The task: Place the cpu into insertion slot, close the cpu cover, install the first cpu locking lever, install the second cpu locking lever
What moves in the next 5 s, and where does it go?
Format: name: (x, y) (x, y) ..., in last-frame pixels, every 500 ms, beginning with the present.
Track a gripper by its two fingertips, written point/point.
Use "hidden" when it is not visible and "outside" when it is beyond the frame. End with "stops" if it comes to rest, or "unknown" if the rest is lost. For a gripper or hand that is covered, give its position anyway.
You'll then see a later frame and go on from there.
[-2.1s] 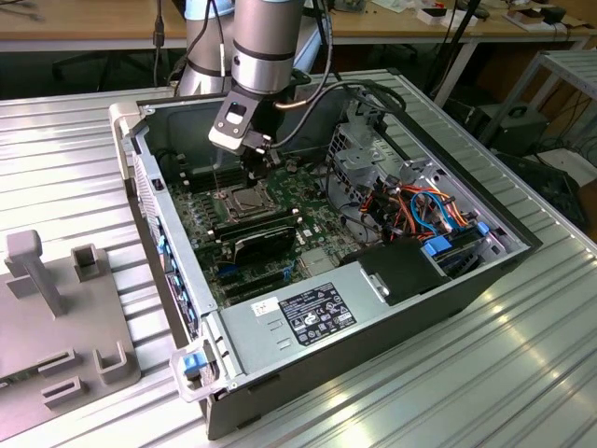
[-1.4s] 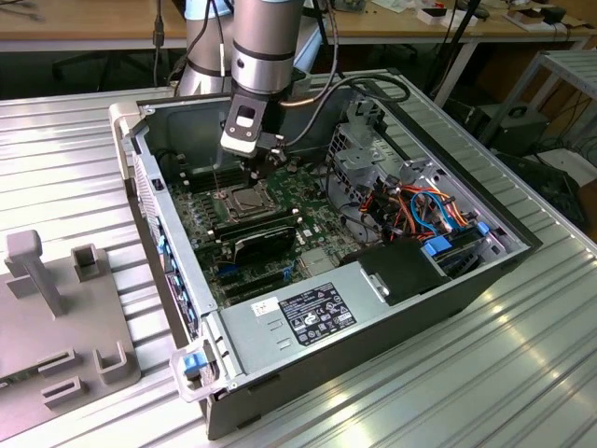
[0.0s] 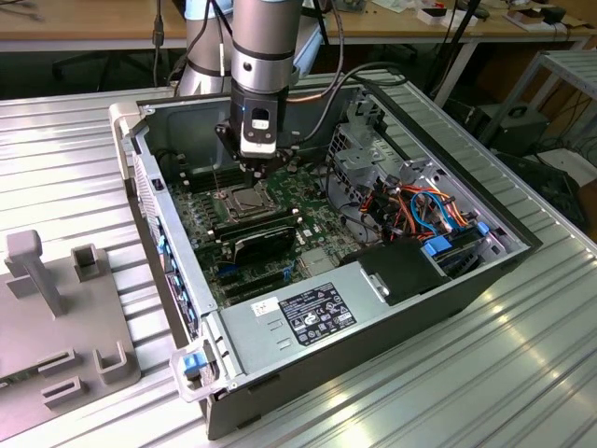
gripper: (252, 183)/(252, 183) (252, 183)/(252, 183) (252, 183)/(252, 182) (252, 182)/(252, 182) (253, 180)/(252, 180) (253, 177)/(253, 177) (252, 177)/(252, 177) (246, 178)/(246, 178) (244, 179)/(243, 179) stops

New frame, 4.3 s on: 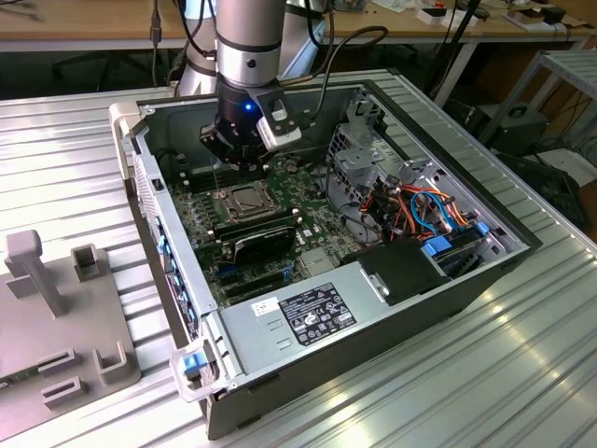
gripper: (244, 178)/(243, 178) (242, 179)/(241, 179) (239, 179)/(239, 179) (239, 178)/(239, 178) (238, 176)/(238, 176) (237, 176)/(237, 176) (237, 176)/(237, 176) (237, 176)/(236, 176) (233, 176)/(233, 176) (229, 176)/(229, 176) (225, 174)/(225, 174)

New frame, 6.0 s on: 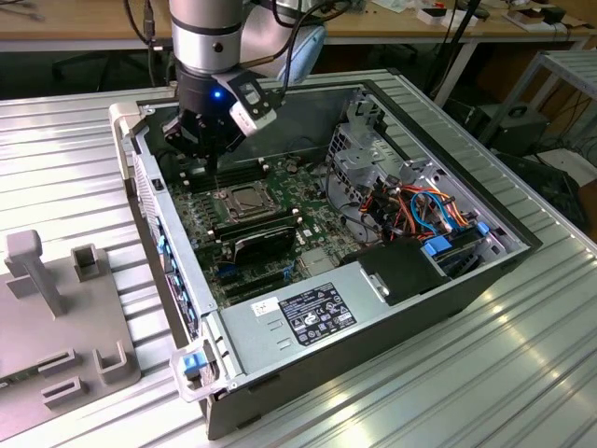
metal cpu locking lever: (215, 179) (215, 179) (217, 179) (222, 179) (226, 178) (231, 178) stops
gripper: (212, 172)/(212, 172) (207, 170)/(207, 171) (205, 167)/(205, 167) (208, 165)/(208, 166) (217, 164)/(216, 164) (223, 163)/(223, 163) (223, 163)/(223, 163) (223, 165)/(223, 165) (223, 168)/(223, 169) (224, 172)/(224, 172) (226, 173)/(226, 174)

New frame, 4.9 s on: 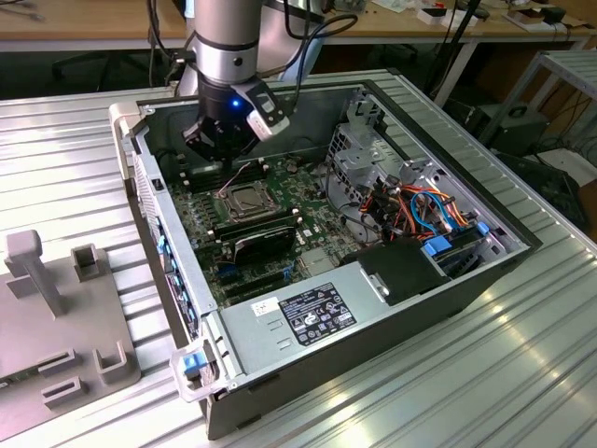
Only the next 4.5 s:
gripper: (226, 173)/(226, 173) (227, 174)/(227, 174) (227, 173)/(227, 173) (227, 173)/(227, 173) (227, 173)/(227, 173) (233, 174)/(233, 174) (237, 176)/(237, 176) stops

